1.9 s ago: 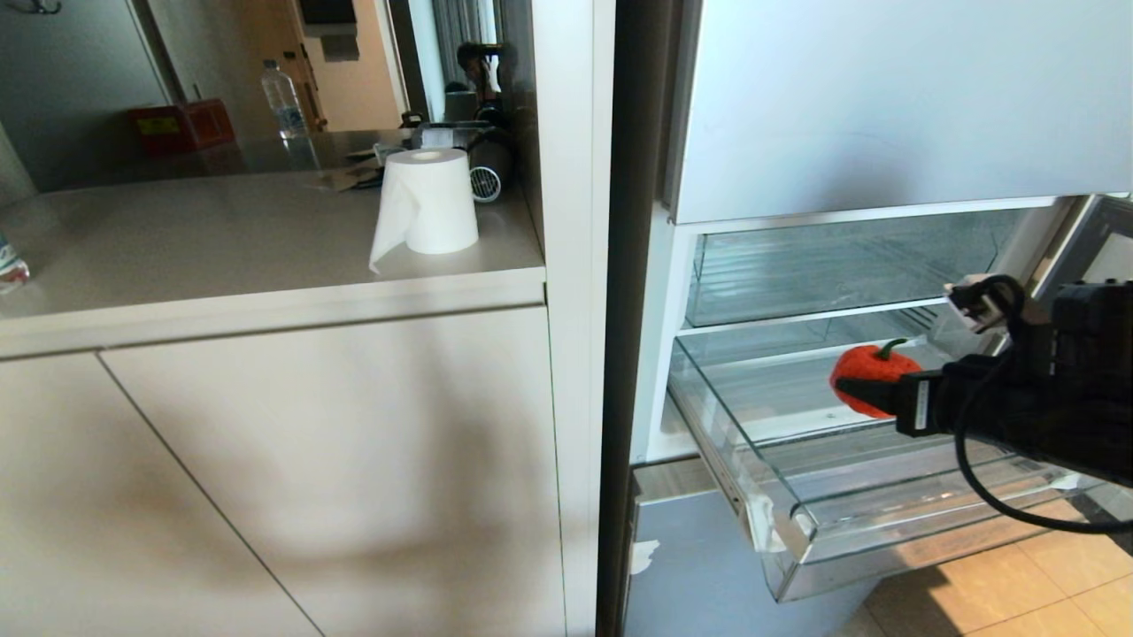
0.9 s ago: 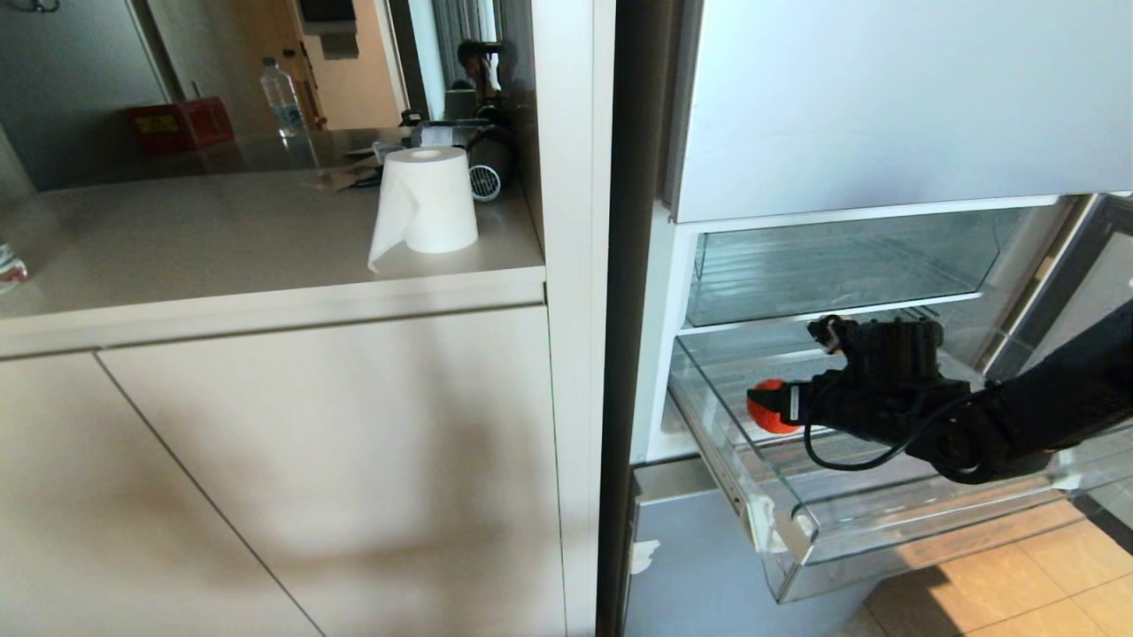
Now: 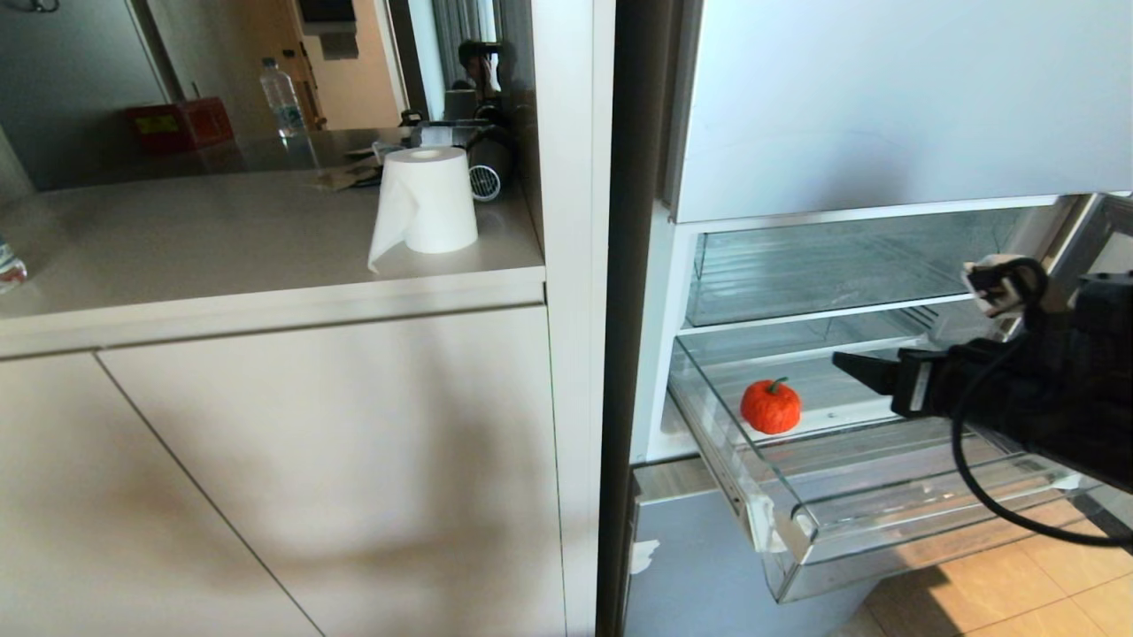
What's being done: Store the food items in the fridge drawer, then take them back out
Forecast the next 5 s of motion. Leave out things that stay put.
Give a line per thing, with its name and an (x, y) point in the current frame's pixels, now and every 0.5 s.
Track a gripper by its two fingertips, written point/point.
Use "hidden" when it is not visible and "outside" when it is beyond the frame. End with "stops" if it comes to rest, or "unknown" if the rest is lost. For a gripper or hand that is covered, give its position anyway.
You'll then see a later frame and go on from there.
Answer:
small orange pumpkin: (770, 407) (770, 407) (770, 407) (770, 407) (681, 393) (547, 391) (453, 405) (441, 407) stops
clear plastic fridge drawer: (878, 451) (878, 451) (878, 451) (878, 451) (775, 425) (615, 408) (509, 416) (496, 418) stops
grey fridge door with white ribbed lining: (1112, 368) (1112, 368) (1112, 368) (1112, 368) (1047, 356) (929, 332) (840, 312) stops
robot's right gripper: (838, 353)/(904, 350) outside outside outside outside outside outside outside outside outside outside

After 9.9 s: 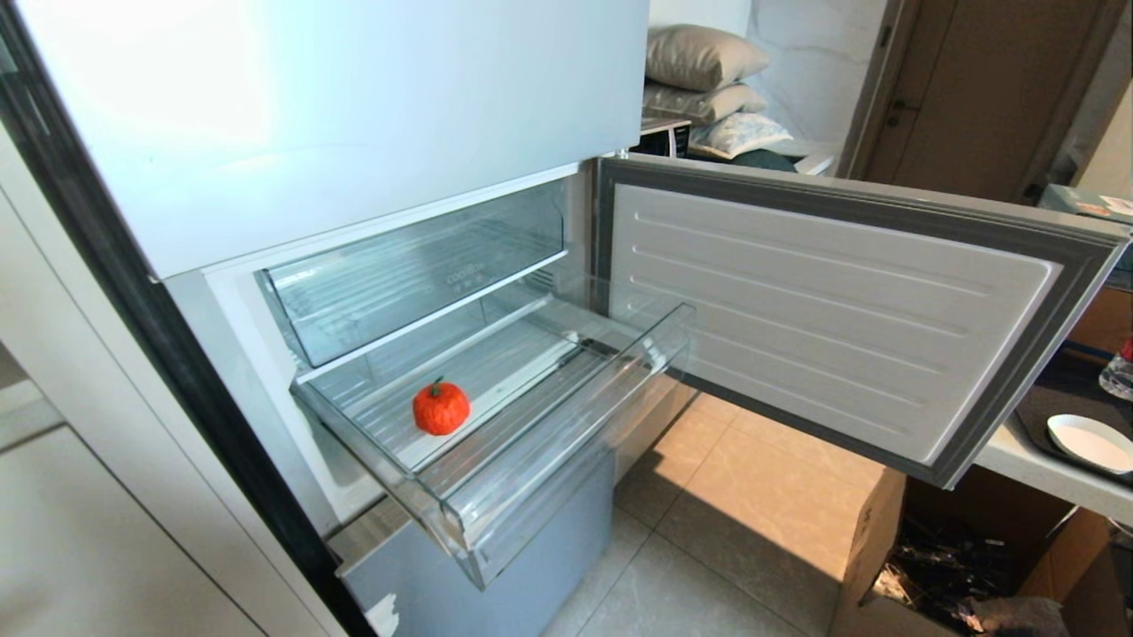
small orange pumpkin: (441, 407) (445, 406) (510, 395) (640, 390) (705, 397) stops
red apple: hidden hidden hidden hidden hidden (1117, 570) (1015, 410) (927, 348) (866, 359) (833, 361) (825, 364)
clear plastic fridge drawer: (496, 418) (500, 417) (572, 409) (727, 417) (806, 433) (816, 435) stops
grey fridge door with white ribbed lining: (834, 311) (837, 312) (892, 324) (1019, 349) (1065, 361) stops
robot's right gripper: outside outside outside outside outside (1097, 551)/outside (979, 363)/(1041, 376) (896, 322)/(949, 327) (839, 341)/(887, 340) (807, 346)/(853, 345) (798, 350)/(843, 348)

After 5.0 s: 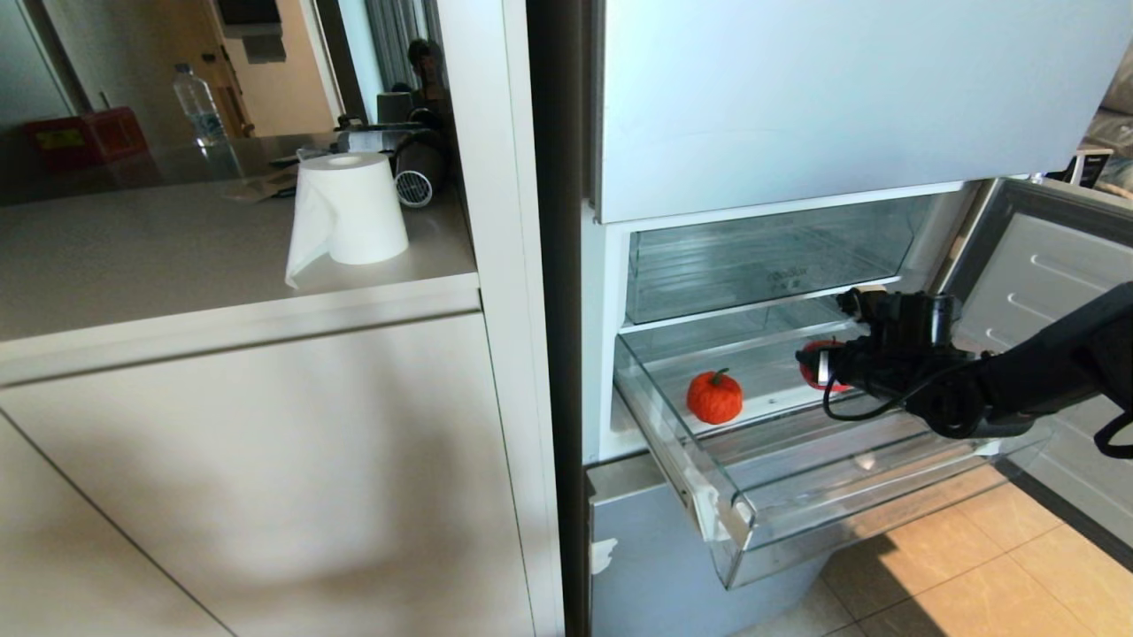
small orange pumpkin: (713, 398) (713, 398) (713, 398) (713, 398) (713, 398) (713, 398) (713, 398) (711, 395) (696, 376) (661, 337) (649, 325)
red apple: (825, 364) (826, 363) (843, 380) (845, 378) (834, 375) (837, 377) (837, 377) (833, 375) (811, 357) (764, 321) (746, 308)
clear plastic fridge drawer: (816, 435) (816, 435) (816, 435) (816, 435) (816, 435) (816, 435) (816, 435) (812, 432) (789, 411) (747, 364) (738, 350)
robot's right gripper: (798, 350)/(843, 348) (798, 348)/(844, 345) (795, 343)/(854, 340) (809, 314)/(880, 312) (898, 316)/(956, 315) (1101, 507)/(1103, 507) outside (971, 528)/(973, 528) (894, 451)/(896, 451) (802, 388)/(804, 388) (810, 411)/(812, 411)

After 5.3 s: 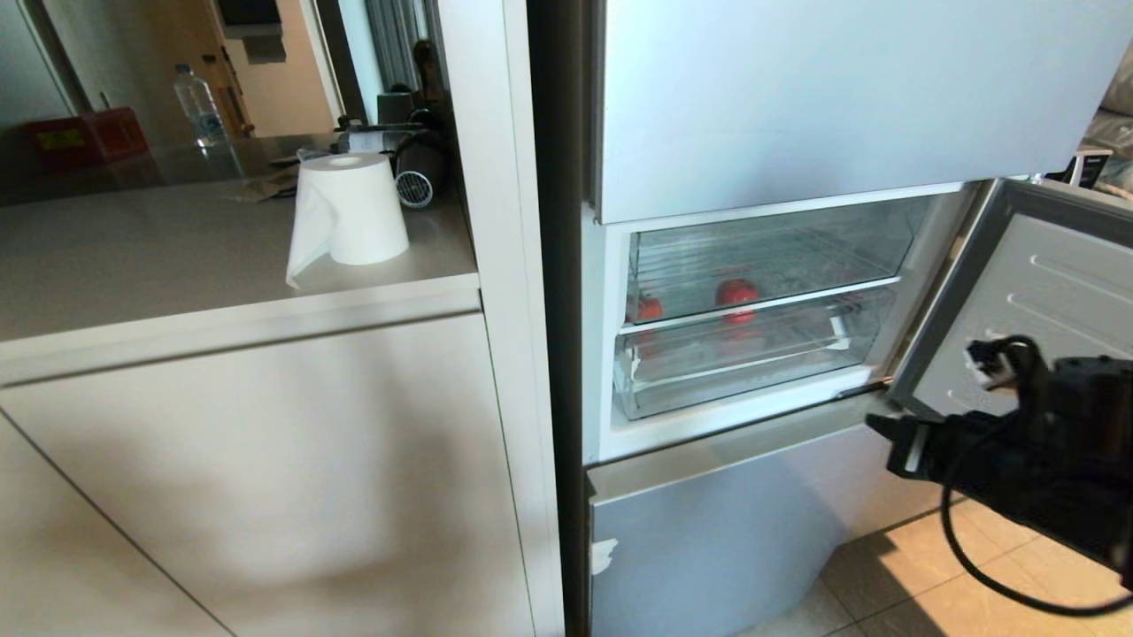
small orange pumpkin: (643, 318) (643, 318) (643, 318) (643, 318) (643, 318) (643, 318) (643, 318) (640, 318) (594, 318) (548, 317) (473, 326)
red apple: (736, 301) (736, 301) (736, 301) (736, 301) (736, 301) (736, 301) (736, 301) (733, 301) (686, 298) (639, 295) (562, 295)
clear plastic fridge drawer: (733, 343) (733, 343) (733, 343) (733, 343) (733, 343) (733, 343) (733, 343) (730, 343) (680, 340) (631, 337) (552, 340)
grey fridge door with white ribbed lining: (1071, 363) (1071, 363) (1071, 363) (1071, 363) (1071, 363) (1071, 363) (1071, 363) (1069, 362) (1037, 356) (1005, 349) (934, 333)
robot's right gripper: (871, 417)/(872, 417) (1078, 560)/(1080, 560) outside outside outside outside stops

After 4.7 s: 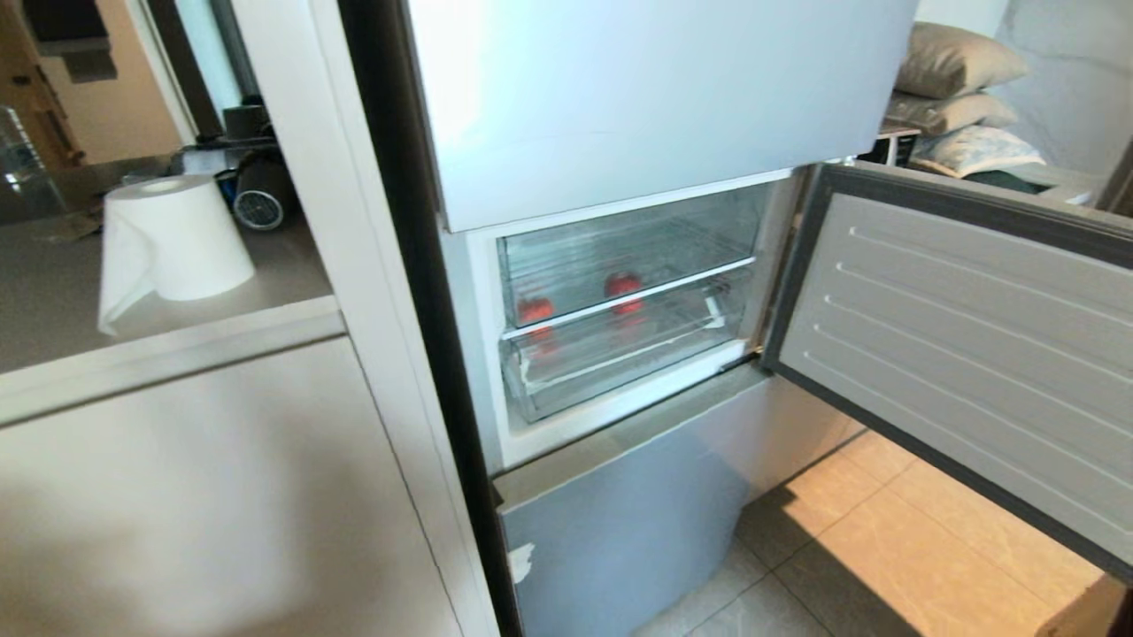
small orange pumpkin: (533, 317) (443, 330) (422, 333) stops
red apple: (623, 294) (532, 295) (512, 296) stops
clear plastic fridge drawer: (614, 336) (521, 342) (501, 343) stops
grey fridge door with white ribbed lining: (995, 347) (903, 326) (881, 321) (880, 320) (880, 320) (880, 320) (882, 322) (886, 336) (890, 366) (867, 408) (814, 428)
robot's right gripper: outside outside outside outside outside outside outside outside outside outside (952, 292)/(954, 293)

